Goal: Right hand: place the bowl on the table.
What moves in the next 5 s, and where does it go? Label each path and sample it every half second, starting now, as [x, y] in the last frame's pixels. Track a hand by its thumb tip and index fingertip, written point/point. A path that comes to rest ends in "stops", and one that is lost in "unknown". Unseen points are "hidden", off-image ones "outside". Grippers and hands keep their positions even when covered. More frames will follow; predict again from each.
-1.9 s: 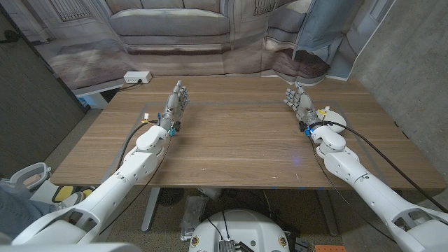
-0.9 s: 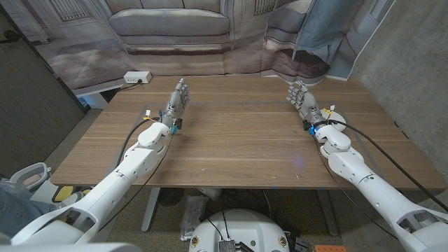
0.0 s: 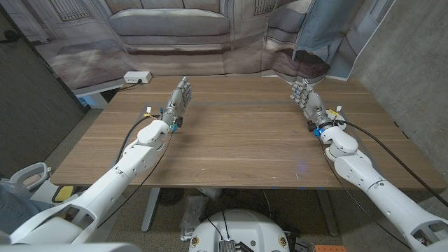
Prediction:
left robot hand: [186, 77]/[189, 83] [188, 77]/[191, 83] [190, 76]/[193, 83] [192, 75]/[194, 82] [194, 75]/[196, 81] [196, 74]/[198, 80] [197, 74]/[199, 80] [199, 74]/[201, 80] [201, 73]/[203, 78] stops
right robot hand: [305, 79]/[295, 85] [309, 80]/[298, 85] [315, 80]/[303, 86] [320, 80]/[308, 85] [326, 80]/[313, 85] [331, 81]/[318, 85] [335, 82]/[321, 85] [340, 82]/[325, 85] [346, 83]/[331, 86] [349, 84]/[334, 86] [351, 85]/[336, 87]

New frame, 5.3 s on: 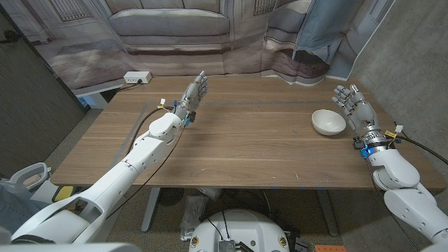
right robot hand: [353, 85]/[338, 87] [353, 87]/[340, 87] [351, 89]/[340, 88] [349, 90]/[339, 88] [347, 90]/[339, 88] [344, 91]/[338, 87] [342, 92]/[337, 86] [339, 95]/[337, 87] [336, 97]/[336, 89] [334, 100]/[337, 89] [333, 102]/[338, 90]

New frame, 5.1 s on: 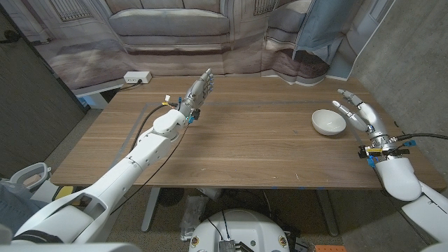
right robot hand: [333, 102]/[338, 90] [330, 104]/[336, 91] [327, 106]/[334, 92] [324, 109]/[332, 94] [321, 112]/[329, 97] [319, 115]/[327, 99] [317, 118]/[326, 101] [314, 121]/[323, 103] [312, 124]/[321, 104] [311, 126]/[321, 105] [311, 127]/[321, 106]

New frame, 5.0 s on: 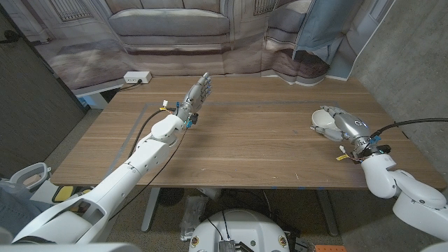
right robot hand: [311, 127]/[321, 106] [313, 129]/[322, 108] [315, 130]/[323, 110] [317, 133]/[323, 112] [319, 135]/[324, 115] [321, 135]/[324, 117] [321, 135]/[323, 119] [321, 135]/[322, 121] [322, 135]/[322, 123] stops

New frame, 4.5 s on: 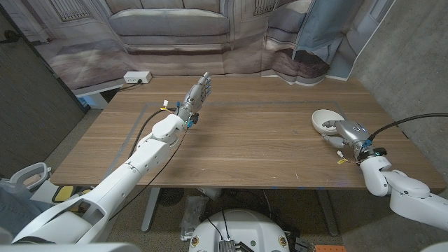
white bowl: [328, 122] [328, 122] [330, 122] [330, 122] [328, 123] [328, 123] [329, 122] [332, 120] [333, 116] [333, 113] [332, 110]
right robot hand: [322, 135]/[322, 125] [323, 134]/[323, 127] [325, 134]/[324, 127] [325, 134]/[324, 127] [325, 134]/[323, 127] [325, 133]/[322, 126] [327, 132]/[324, 125] [329, 130]/[327, 122] [330, 127]/[328, 118] [330, 123]/[328, 115] [329, 121]/[326, 112]

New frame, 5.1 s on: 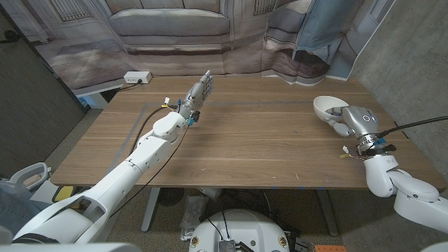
white bowl: [331, 110] [328, 109] [324, 109] [318, 108] [310, 107] [302, 106] [294, 105] [288, 105] [283, 106] [281, 106] [278, 108]
left robot hand: [209, 71]/[211, 76] [209, 71]/[211, 76] [208, 71]/[211, 76] [207, 71]/[209, 76] [205, 71]/[208, 76] [204, 71]/[207, 77] stops
right robot hand: [329, 121]/[326, 112] [324, 120]/[322, 112] [320, 120]/[317, 112] [314, 120]/[312, 112] [308, 119]/[305, 111] [300, 118]/[297, 110] [291, 118]/[289, 110] [285, 117]/[283, 109] [282, 117]/[279, 110] [279, 118]/[276, 111] [277, 120]/[274, 113]

